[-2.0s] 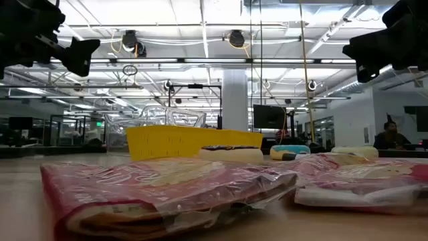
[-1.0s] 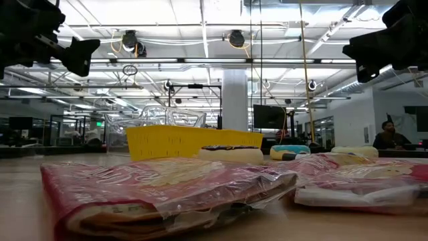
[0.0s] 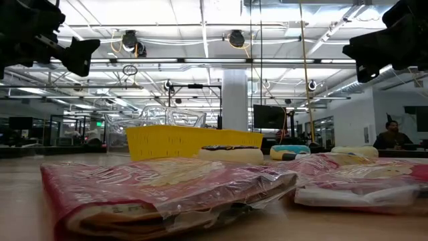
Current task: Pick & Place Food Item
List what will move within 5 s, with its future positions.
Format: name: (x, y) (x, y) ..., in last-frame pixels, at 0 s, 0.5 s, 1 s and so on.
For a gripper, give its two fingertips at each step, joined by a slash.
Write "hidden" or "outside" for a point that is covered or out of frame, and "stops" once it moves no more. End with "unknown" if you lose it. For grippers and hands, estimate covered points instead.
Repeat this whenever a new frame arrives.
red popcorn bag: (405, 165) (405, 165) (405, 165) (405, 165) (405, 165) (405, 165) (405, 165) (405, 165) (402, 158) (395, 141) (387, 124)
robot's right gripper: (351, 60)/(344, 65) (351, 60)/(344, 65) (351, 60)/(344, 65) (339, 35)/(335, 43) (337, 29)/(335, 37) (326, 38)/(323, 52) (344, 73)/(339, 82) (420, 129)/(412, 133) (422, 163)/(412, 168) outside (381, 114)/(381, 114)

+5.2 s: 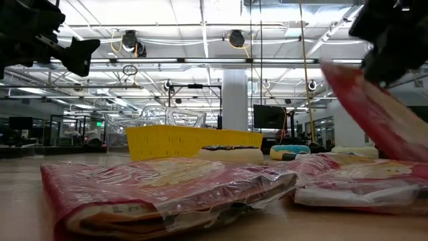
red popcorn bag: (384, 117) (330, 32) (351, 23) (324, 35) (288, 51) (268, 62) (269, 65) (267, 67) (266, 68) (262, 70) (250, 77)
robot's left gripper: (98, 43)/(63, 18) (98, 43)/(63, 18) (98, 40)/(63, 16) (118, 54)/(108, 28) (159, 47)/(156, 22) (228, 25)/(235, 7) (252, 28)/(264, 14) (248, 22)/(262, 11) (246, 34)/(261, 21) (251, 37)/(258, 27) (244, 39)/(244, 38)
robot's right gripper: (360, 70)/(360, 70) outside outside outside (273, 19)/(273, 19) (270, 31)/(270, 31) stops

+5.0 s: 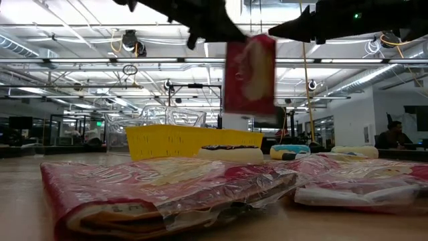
red popcorn bag: (250, 77) (200, 74) (156, 95) (164, 112) (168, 123) (161, 129) (146, 147) stops
robot's left gripper: (244, 39)/(244, 38) (184, 23)/(184, 23) (150, 64)/(150, 64) (162, 89)/(162, 89) (161, 97)/(162, 97) (153, 101)/(155, 100) (142, 97)/(156, 96) (155, 75)/(165, 64) stops
robot's right gripper: (270, 30)/(271, 30) (269, 28)/(272, 30) (269, 24)/(272, 27) (269, 23)/(272, 26) (269, 24)/(272, 27) (269, 25)/(272, 28) (269, 27)/(272, 29) (272, 16)/(270, 22) (349, 78)/(343, 96) (360, 129)/(360, 149) (348, 149)/(350, 172)

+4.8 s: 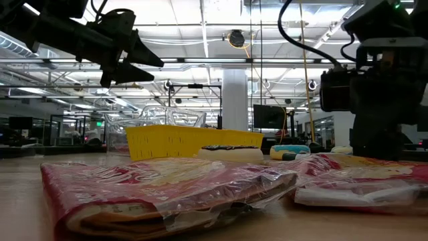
red popcorn bag: (358, 181) (363, 182) (361, 186) (334, 153) (292, 147) (267, 146) (270, 152) stops
red popcorn bag: (160, 193) (160, 193) (154, 194) (147, 196) (147, 196) (146, 196) stops
robot's right gripper: (356, 144)/(357, 167) (333, 155)/(335, 170) (336, 157)/(336, 158) (306, 91)/(306, 91) (276, 82)/(276, 82) (268, 111)/(268, 111) (258, 96)/(257, 100) (273, 96)/(270, 111) (280, 126)/(282, 145) (273, 116)/(274, 139) (269, 124)/(268, 145)

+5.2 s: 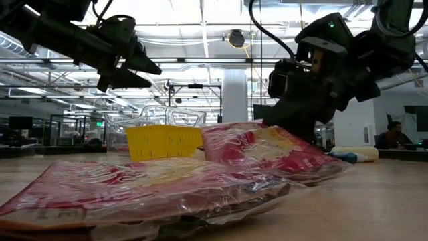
red popcorn bag: (270, 153) (258, 118) (253, 94) (253, 94) (255, 98) (251, 91) (223, 54) (173, 54) (164, 102) (169, 110) (163, 116)
robot's left gripper: (153, 84)/(162, 71) (155, 83)/(164, 66) (177, 50)/(181, 25) (229, 42)/(232, 11) (232, 64)/(235, 40) (238, 56)/(238, 55) (213, 14)/(213, 14) (161, 27)/(161, 27) (155, 77)/(155, 77) (156, 86)/(156, 86) (150, 94)/(152, 92)
robot's right gripper: (268, 124)/(267, 138) (264, 85)/(263, 88) (275, 57)/(275, 58) (274, 58)/(274, 58) (275, 59)/(274, 59) (275, 59)/(274, 60) (280, 54)/(272, 65) (283, 60)/(273, 71) (280, 57)/(272, 68) stops

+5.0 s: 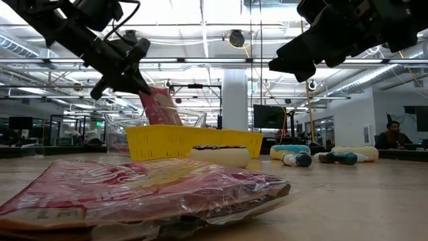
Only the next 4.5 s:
red popcorn bag: (163, 116) (155, 120) (150, 128) (145, 138) (142, 144) stops
robot's left gripper: (150, 94)/(152, 92) (139, 101)/(149, 96) (135, 101)/(150, 95) (140, 80)/(152, 70) (141, 74)/(136, 44) (66, 171)/(64, 141) (69, 182)/(70, 145) (56, 189)/(52, 144) (63, 170)/(60, 159) (79, 113)/(79, 112)
robot's right gripper: (279, 55)/(271, 66) (279, 55)/(271, 66) (279, 55)/(271, 66) (279, 55)/(271, 66) (278, 54)/(270, 65) (276, 47)/(268, 59) stops

